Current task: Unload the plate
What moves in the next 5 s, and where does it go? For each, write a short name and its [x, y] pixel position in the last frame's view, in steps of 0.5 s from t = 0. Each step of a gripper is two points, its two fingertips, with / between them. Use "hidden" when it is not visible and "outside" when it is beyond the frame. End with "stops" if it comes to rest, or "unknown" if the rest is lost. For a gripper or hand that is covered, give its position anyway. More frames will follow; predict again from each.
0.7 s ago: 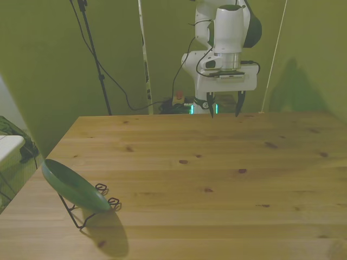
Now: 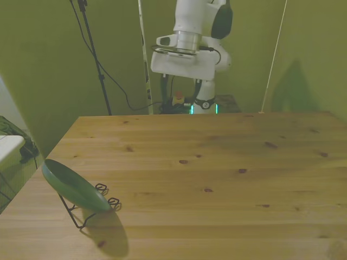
green plate: [76, 186] [76, 186] [76, 186] [76, 186] [76, 186] [76, 186] [76, 186] [72, 188] [68, 190] [65, 192] [60, 190]
black wire plate stand: [82, 204] [82, 204] [82, 204] [82, 204] [82, 204] [82, 204] [82, 204] [80, 205] [78, 205] [76, 206] [75, 209]
gripper: [166, 102]/[189, 106] [98, 92]/[116, 100] [81, 97]/[100, 106] [51, 116]/[67, 126] [48, 141]/[68, 152] [30, 142]/[54, 154] [29, 152]/[55, 165] [28, 155]/[54, 169] [37, 161]/[50, 168] [43, 164]/[45, 165] [42, 160]/[42, 160]

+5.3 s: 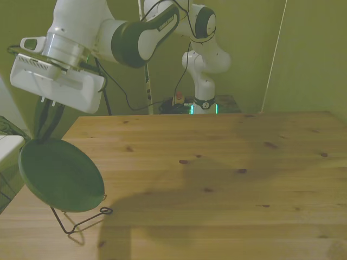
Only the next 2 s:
green plate: [61, 175] [124, 167] [211, 170] [205, 177] [200, 174]
gripper: [40, 143]/[40, 143] [87, 130]/[87, 130] [174, 143]/[174, 143] [176, 158]/[176, 158] [169, 163]/[169, 163]

